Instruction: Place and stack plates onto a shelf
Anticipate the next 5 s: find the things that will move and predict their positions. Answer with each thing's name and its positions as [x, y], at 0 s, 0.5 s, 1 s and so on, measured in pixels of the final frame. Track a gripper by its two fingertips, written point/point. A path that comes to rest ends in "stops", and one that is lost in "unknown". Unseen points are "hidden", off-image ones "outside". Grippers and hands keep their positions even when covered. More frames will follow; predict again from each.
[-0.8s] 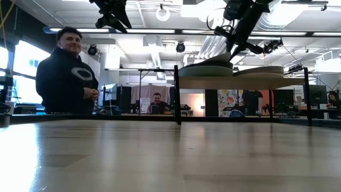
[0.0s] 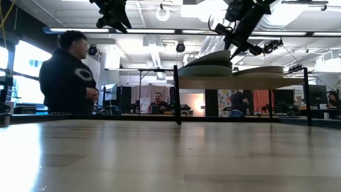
robot's left gripper: [127, 33]/[131, 29] [127, 33]/[131, 29] [125, 34]/[128, 31] [119, 44]/[122, 39] [117, 39]/[117, 34] [109, 60]/[108, 56] [102, 76]/[101, 73] [101, 78]/[100, 75] [91, 99]/[92, 94] [88, 102]/[90, 97] [88, 101]/[90, 96]
robot's right gripper: [222, 60]/[226, 62] [226, 54]/[230, 56] [228, 50]/[232, 52] [235, 21]/[237, 25] [252, 27]/[252, 32] [252, 53]/[251, 57] [255, 74]/[254, 77] [259, 88]/[258, 90] [260, 90]/[259, 93] stops

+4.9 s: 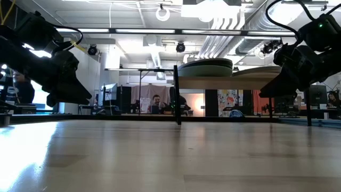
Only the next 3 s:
robot's left gripper: [88, 101]/[90, 96] [93, 85]/[95, 79] [94, 68]/[93, 61] [93, 62]/[92, 54] stops
robot's right gripper: [261, 91]/[260, 94] [259, 70]/[257, 74] [262, 47]/[260, 52] stops

